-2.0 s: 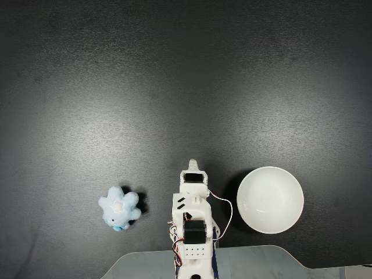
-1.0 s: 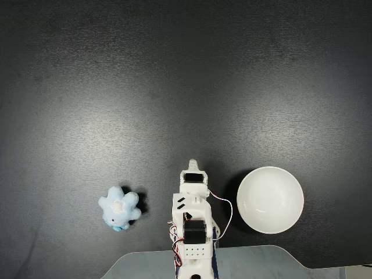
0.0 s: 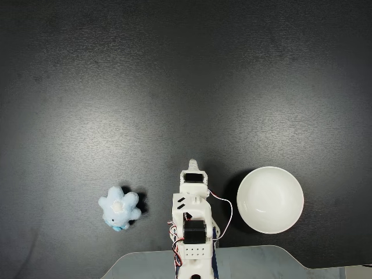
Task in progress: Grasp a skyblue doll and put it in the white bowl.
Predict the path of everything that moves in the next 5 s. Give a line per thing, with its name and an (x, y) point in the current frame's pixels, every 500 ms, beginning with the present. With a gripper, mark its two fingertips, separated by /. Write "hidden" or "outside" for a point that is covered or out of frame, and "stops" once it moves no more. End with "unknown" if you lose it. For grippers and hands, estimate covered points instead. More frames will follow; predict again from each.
white robot gripper: (193, 161)/(193, 159) (193, 161)/(193, 159) (193, 161)/(193, 159) (193, 161)/(193, 159) (193, 158)/(193, 156) (192, 142)/(192, 140) (187, 134)/(187, 133) (164, 149)/(168, 150) (137, 143)/(145, 146) (65, 193)/(79, 192) (81, 218)/(100, 219)

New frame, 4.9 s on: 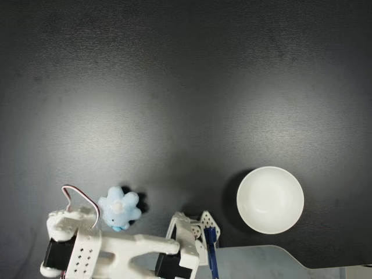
white robot gripper: (74, 219)/(92, 220) (99, 214)/(121, 216) (87, 213)/(113, 216) (77, 209)/(113, 216) (76, 207)/(125, 214) (81, 206)/(131, 212) (86, 206)/(135, 211) (91, 206)/(139, 210) (97, 209)/(143, 211) (92, 209)/(140, 208) (109, 207)/(137, 208)

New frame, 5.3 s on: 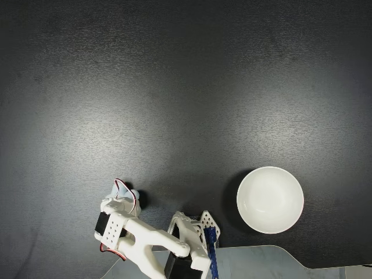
sky-blue plush doll: (121, 205) (103, 206) (113, 188) (192, 159) (273, 189) (288, 214) (279, 207) (276, 202) (279, 203) (279, 203) (273, 202)
white robot gripper: (119, 206)/(135, 208) (96, 205)/(109, 205) (104, 182)/(110, 178) (192, 148)/(193, 140) (286, 181)/(281, 176) (304, 211)/(296, 209) (293, 205)/(284, 207) (288, 202)/(278, 205) (292, 202)/(282, 204) (292, 202)/(282, 205) (288, 196)/(273, 202)

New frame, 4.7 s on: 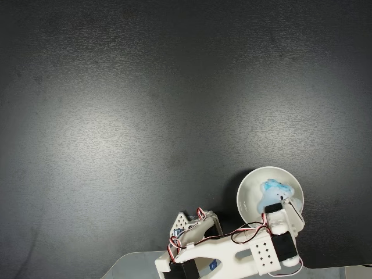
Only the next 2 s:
sky-blue plush doll: (279, 203) (269, 201) (266, 202) (264, 203) (263, 203)
white robot gripper: (291, 202)/(281, 205) (285, 192)/(269, 201) (262, 155)/(250, 167) (238, 119)/(231, 133) (219, 90)/(216, 105)

